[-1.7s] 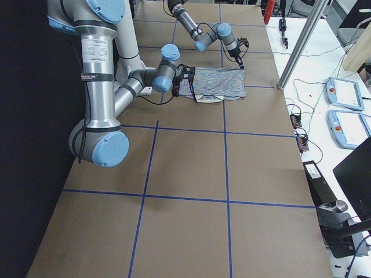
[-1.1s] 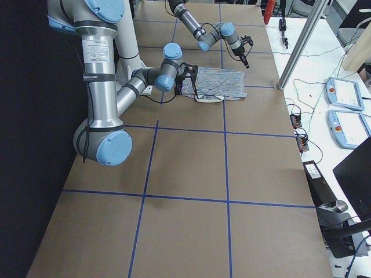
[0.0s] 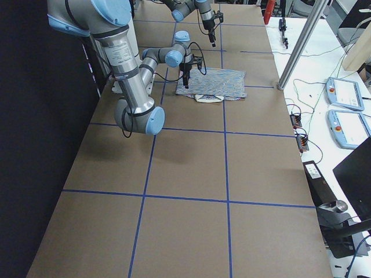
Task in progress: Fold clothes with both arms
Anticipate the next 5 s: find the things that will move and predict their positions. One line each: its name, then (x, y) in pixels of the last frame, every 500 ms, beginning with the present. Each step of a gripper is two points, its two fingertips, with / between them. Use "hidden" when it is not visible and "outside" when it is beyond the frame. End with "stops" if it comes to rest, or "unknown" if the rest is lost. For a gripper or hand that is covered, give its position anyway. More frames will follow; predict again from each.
robot's left gripper: (215, 42)/(215, 48) (211, 42)/(210, 47) (210, 42)/(210, 48) (210, 42)/(210, 48) (209, 43)/(209, 49) stops
robot's right gripper: (189, 79)/(187, 89) (186, 84)/(186, 92) (184, 89)/(185, 96) (183, 90)/(184, 97) (183, 91)/(184, 98) (184, 92)/(185, 99) (184, 95)/(185, 102) (184, 93)/(186, 100) (187, 90)/(189, 96) (185, 93)/(187, 99) (185, 93)/(188, 99)

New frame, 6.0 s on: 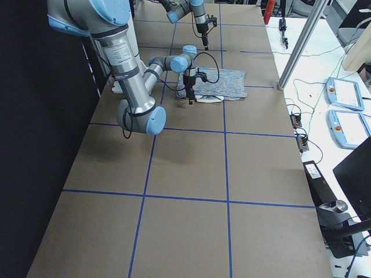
robot's right gripper: (188, 98)/(191, 104) (193, 90)/(196, 96) (195, 90)/(198, 95) (194, 93)/(197, 98) (195, 95)/(199, 101) (197, 98)/(201, 104) (199, 99)/(203, 105) (208, 90)/(212, 96) (215, 90)/(220, 95) (217, 95)/(222, 101) (226, 104)/(232, 110)

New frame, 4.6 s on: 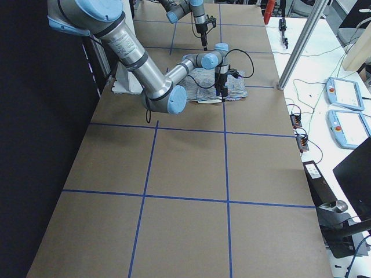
blue and white striped shirt: (212, 85) (212, 85) (212, 85) (212, 85) (212, 85) (214, 88) (216, 91) stops
robot's left gripper: (206, 46)/(206, 51) (206, 46)/(206, 51) (206, 45)/(206, 50) (206, 45)/(206, 50) (206, 45)/(206, 51) (206, 45)/(206, 51) (206, 46)/(205, 51) (206, 46)/(205, 51) (199, 58)/(199, 63) (194, 68)/(196, 74) (192, 69)/(194, 75)
robot's right gripper: (218, 97)/(223, 102) (227, 104)/(234, 110) (231, 90)/(237, 96) (226, 88)/(230, 94) (223, 92)/(228, 98) (227, 100)/(232, 106) (234, 109)/(240, 116) (234, 107)/(241, 115) (231, 90)/(236, 100) (232, 83)/(234, 94) (232, 82)/(235, 93)

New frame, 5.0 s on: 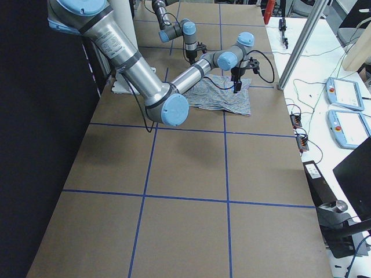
robot's left gripper: (192, 69)/(194, 75) (193, 73)/(193, 75) (192, 72)/(192, 72) (189, 66)/(189, 67) stops
robot's right gripper: (232, 82)/(235, 93) (232, 83)/(235, 94) (228, 83)/(229, 94) (205, 80)/(200, 90) (188, 83)/(179, 90) (185, 88)/(174, 94) (185, 91)/(175, 96) (185, 93)/(174, 98) (183, 94)/(177, 97) (183, 94)/(179, 95) (180, 91)/(180, 91)

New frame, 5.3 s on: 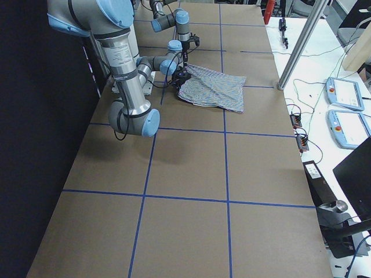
blue and white striped shirt: (211, 89) (203, 86) (203, 85) (206, 85) (210, 86) (212, 86) stops
robot's left gripper: (185, 66)/(185, 67) (171, 65)/(171, 65) (170, 62)/(170, 62) (192, 60)/(192, 60) (202, 63)/(202, 63) (220, 63)/(220, 63) (231, 52)/(236, 57) (231, 43)/(234, 48) (232, 31)/(234, 36) (233, 28)/(235, 34) (233, 28)/(235, 33)
robot's right gripper: (179, 90)/(179, 90) (172, 87)/(171, 87) (176, 85)/(175, 85) (196, 82)/(196, 83) (210, 85)/(210, 86) (225, 85)/(225, 86) (244, 85)/(239, 93) (237, 74)/(234, 84) (219, 69)/(221, 77) (217, 72)/(220, 79) (220, 75)/(224, 81)

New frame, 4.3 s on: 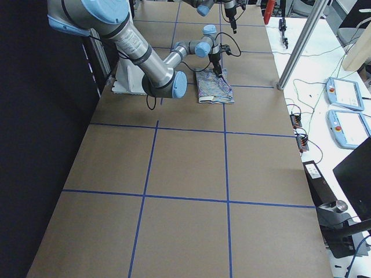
robot's left gripper: (233, 29)/(235, 34) (233, 28)/(235, 33) (233, 28)/(235, 33) (233, 28)/(236, 33) (237, 17)/(238, 23) (235, 0)/(234, 6) outside outside outside stops
robot's right gripper: (216, 71)/(220, 78) (217, 75)/(221, 81) (228, 70)/(232, 77) (236, 67)/(240, 74) (247, 74)/(252, 82) (259, 107)/(267, 119) (253, 154)/(262, 172) (235, 175)/(242, 195) (216, 181)/(222, 201) (207, 185)/(210, 207) (210, 169)/(210, 191)

